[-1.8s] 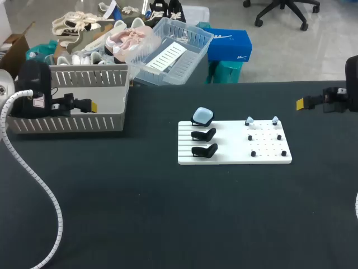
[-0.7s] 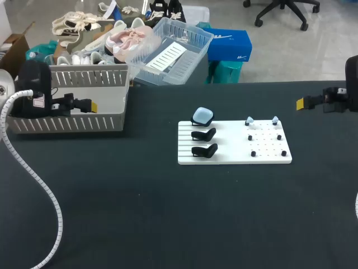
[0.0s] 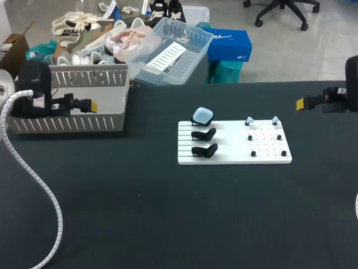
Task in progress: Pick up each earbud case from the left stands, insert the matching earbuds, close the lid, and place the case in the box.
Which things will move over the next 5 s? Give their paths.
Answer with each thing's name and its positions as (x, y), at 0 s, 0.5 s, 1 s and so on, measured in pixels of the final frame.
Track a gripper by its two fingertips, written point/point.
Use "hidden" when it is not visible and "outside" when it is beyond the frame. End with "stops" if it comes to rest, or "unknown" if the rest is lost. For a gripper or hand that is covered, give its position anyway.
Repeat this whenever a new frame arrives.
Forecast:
robot's left gripper: (70, 113)/(96, 109) (75, 106)/(100, 107) (82, 83)/(101, 95) (102, 75)/(110, 97) (134, 80)/(138, 102) (160, 89)/(162, 110) (177, 94)/(179, 110) (184, 102)/(186, 116) (188, 105)/(190, 118) (193, 108)/(196, 122) (195, 108)/(198, 120)

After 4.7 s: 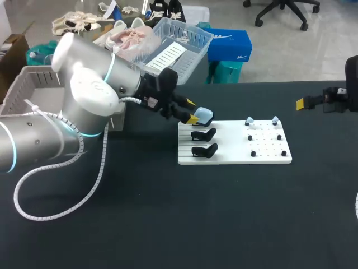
light blue earbud case: (202, 115) (202, 115) (202, 115) (202, 115) (202, 115) (202, 114) (200, 107) (198, 100) (198, 98) (201, 102) (201, 103)
robot's left gripper: (194, 109)/(197, 121) (197, 109)/(200, 120) (198, 112)/(200, 121) (198, 112)/(200, 122) (198, 113)/(200, 122) (199, 114)/(200, 119) (196, 109)/(197, 114) (193, 96)/(193, 102) (195, 97)/(195, 104) (199, 103)/(199, 111) (197, 101)/(198, 109)

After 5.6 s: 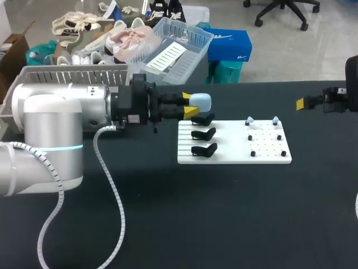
light blue earbud case: (200, 103) (200, 106) (200, 110) (200, 116) (199, 119) stops
robot's left gripper: (197, 101)/(198, 109) (197, 102)/(198, 110) (197, 109)/(197, 116) (197, 116)/(198, 122) (196, 119)/(196, 126) stops
robot's right gripper: (299, 107)/(324, 109) (292, 103)/(317, 106) (271, 116)/(296, 115) (247, 129)/(273, 122) (221, 135)/(247, 125) (212, 132)/(239, 122) (207, 131)/(234, 122) (203, 128)/(231, 120) (202, 126)/(230, 119) (202, 122)/(230, 115) (212, 112)/(241, 104)

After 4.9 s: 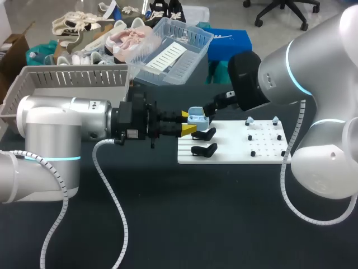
light blue earbud: (275, 120) (275, 120) (275, 120) (275, 120) (275, 120) (275, 120) (275, 120) (275, 120) (275, 117) (274, 112) hidden
robot's right gripper: (206, 113)/(234, 105) (245, 117)/(275, 107) (265, 125)/(295, 113) (268, 124)/(289, 115) (272, 124)/(285, 117) (273, 123)/(285, 117) (274, 124)/(283, 119) (274, 123)/(280, 120) (275, 123)/(279, 120) (274, 115)/(278, 113) (267, 105)/(272, 102)

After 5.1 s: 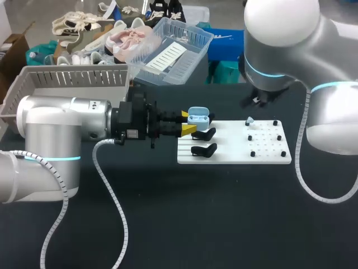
light blue earbud: hidden hidden hidden hidden hidden hidden (209, 102) (209, 106) (207, 104) (206, 105) (202, 109)
robot's right gripper: (266, 103)/(270, 100) (248, 104)/(253, 100) (225, 111)/(229, 107) (227, 111)/(231, 106) (211, 107)/(217, 105) (207, 104)/(213, 102) (209, 103)/(214, 101) (208, 108)/(214, 107) (206, 106)/(212, 105) (204, 107)/(210, 107) (202, 110)/(208, 110)

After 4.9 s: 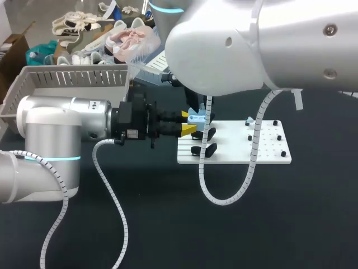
light blue earbud: (202, 108) (203, 110) (203, 112) (203, 112) (203, 114) (203, 115) (203, 117) stops
robot's right gripper: (201, 110)/(207, 110) (202, 112)/(208, 112) (203, 115)/(208, 115) (203, 115)/(209, 115) (203, 117)/(209, 117) (196, 114)/(213, 114) (214, 96)/(234, 99) (232, 99)/(259, 106) (244, 103)/(272, 110) (247, 112)/(267, 116) (244, 117)/(260, 120)

